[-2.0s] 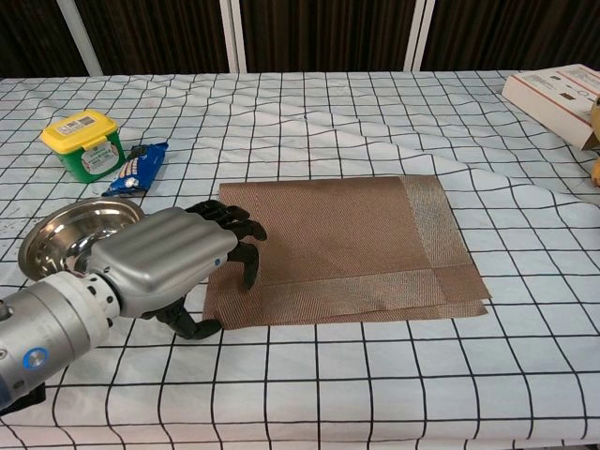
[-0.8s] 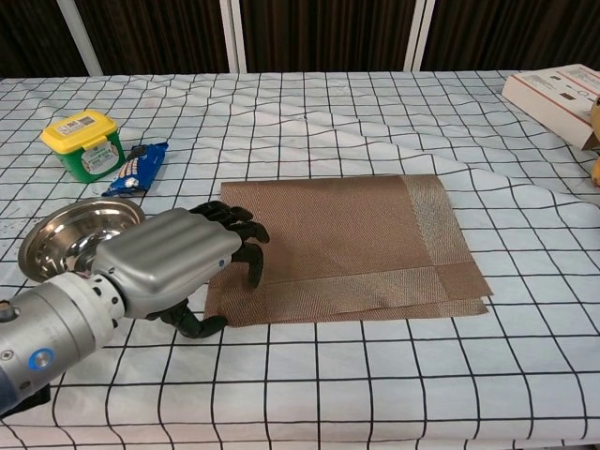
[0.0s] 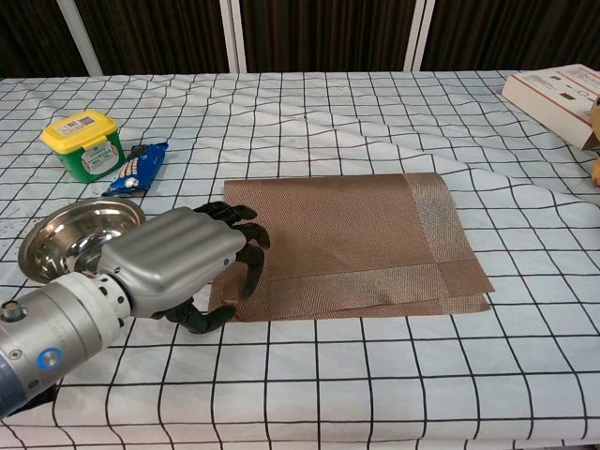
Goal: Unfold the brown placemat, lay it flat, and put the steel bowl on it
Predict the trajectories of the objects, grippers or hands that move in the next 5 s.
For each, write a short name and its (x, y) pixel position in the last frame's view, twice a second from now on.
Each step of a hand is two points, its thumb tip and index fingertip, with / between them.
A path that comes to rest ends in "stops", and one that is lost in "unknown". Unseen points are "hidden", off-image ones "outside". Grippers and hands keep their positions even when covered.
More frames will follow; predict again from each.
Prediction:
brown placemat: (344, 247) (345, 246) (345, 246) (345, 247) (337, 237) (333, 197) (331, 214) stops
left robot hand: (232, 310)/(247, 294) (232, 302)/(235, 297) (236, 296)/(240, 292) (252, 243)/(256, 237) (235, 148)/(237, 141) (210, 90)/(211, 80) (188, 84)/(187, 56) (160, 93)/(155, 17) outside outside outside

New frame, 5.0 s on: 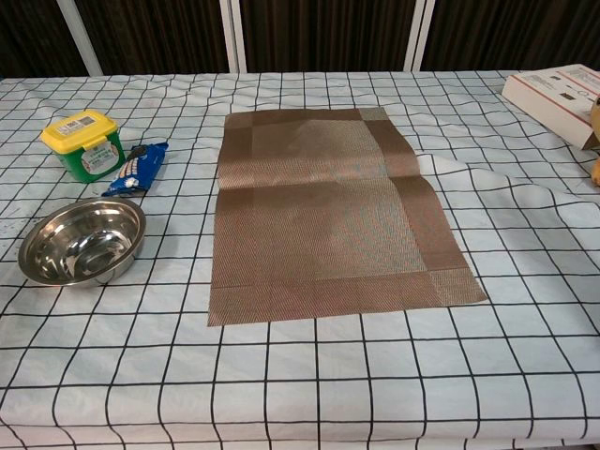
brown placemat: (328, 216) (328, 216) (328, 216) (328, 216) (326, 214) (321, 210) (319, 208) (319, 208) (319, 208) (320, 210) (329, 219)
right robot hand: outside (507, 253)/(467, 152) (499, 294)/(450, 199) (488, 302)/(441, 210) (478, 302)/(434, 215) (469, 296)/(430, 217) (464, 289)/(427, 222) (451, 287)/(420, 233) (445, 283)/(435, 261) (442, 272)/(440, 266) (458, 279)/(454, 273)

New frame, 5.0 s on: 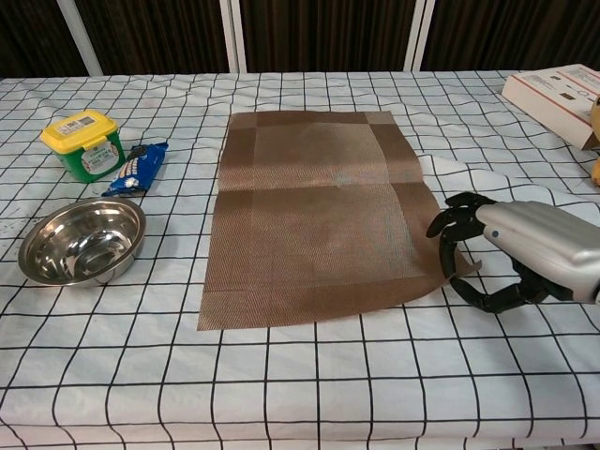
brown placemat: (326, 218) (361, 233) (396, 209) (424, 181) stops
left robot hand: outside outside outside outside outside outside outside (106, 128)/(159, 22) (160, 169)/(205, 101) (209, 180)/(250, 122) (229, 181)/(274, 114)
right robot hand: (453, 280)/(449, 275) (531, 260)/(526, 254) (546, 164)/(541, 157) (551, 86)/(539, 74) (568, 68)/(527, 30) outside outside outside outside outside outside

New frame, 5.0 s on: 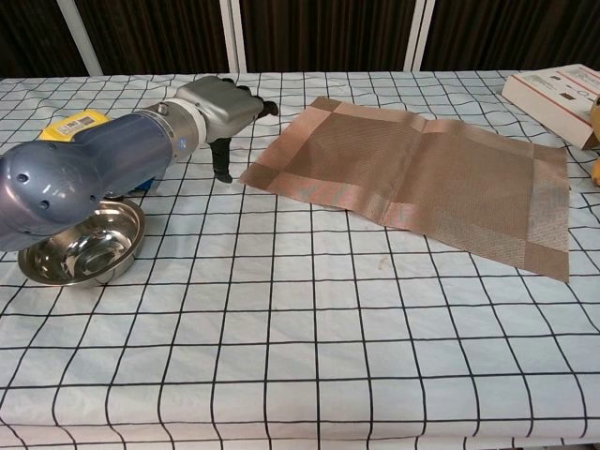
brown placemat: (424, 180) (424, 180) (426, 180) (427, 180) (425, 179) (417, 181) (406, 187) (396, 206) (380, 236) (377, 245) (366, 253)
left robot hand: (230, 181)/(276, 113) (240, 188)/(287, 125) (254, 183)/(297, 129) (268, 176)/(296, 142) (270, 172)/(276, 160) (260, 168)/(266, 157) (253, 169)/(259, 159) (244, 199)/(249, 190) (220, 256)/(227, 245) (215, 279)/(223, 268) (191, 282)/(202, 270)

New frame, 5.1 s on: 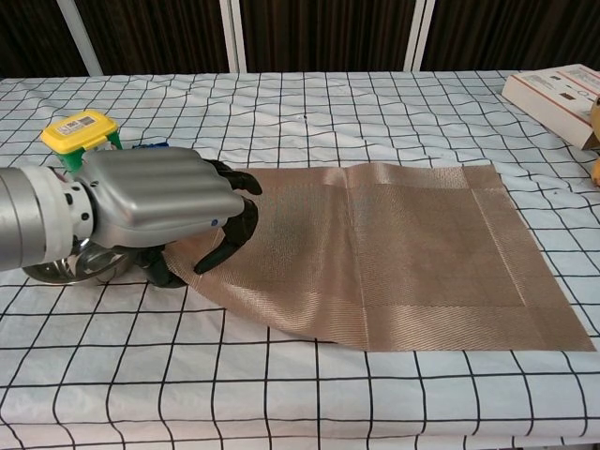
steel bowl: (82, 242) (82, 242) (82, 242) (82, 242) (82, 242) (102, 226) (141, 193) (215, 153) (307, 203) (318, 227) (318, 227)
left robot hand: (186, 282)/(198, 271) (177, 308)/(262, 244) (123, 268)/(202, 196) (22, 281)/(78, 226) (26, 298)/(65, 258) (68, 273)/(92, 249) (116, 224)/(123, 206) (191, 185)/(199, 165) (275, 232)/(293, 206) (256, 256)/(312, 182) outside

